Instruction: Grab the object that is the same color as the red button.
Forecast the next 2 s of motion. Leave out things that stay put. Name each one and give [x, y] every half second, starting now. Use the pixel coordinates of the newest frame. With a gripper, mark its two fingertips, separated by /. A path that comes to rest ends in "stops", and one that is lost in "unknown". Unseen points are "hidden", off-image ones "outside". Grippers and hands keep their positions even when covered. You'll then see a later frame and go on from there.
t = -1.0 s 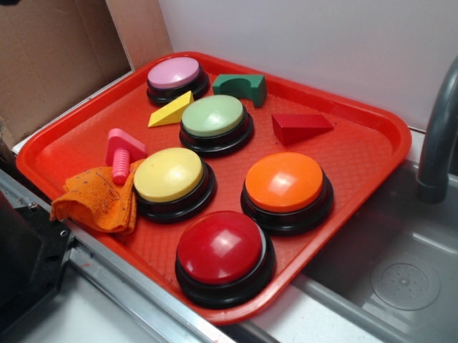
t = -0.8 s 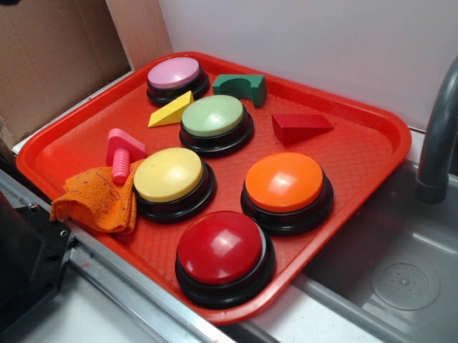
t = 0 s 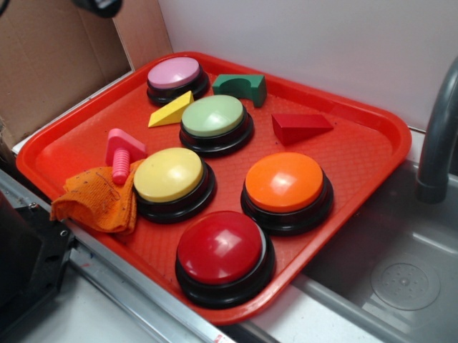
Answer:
robot's right gripper: outside/[111, 11] [188, 19]/[228, 44] [269, 73]/[302, 100] [292, 109]/[321, 136] [287, 123]/[311, 146]

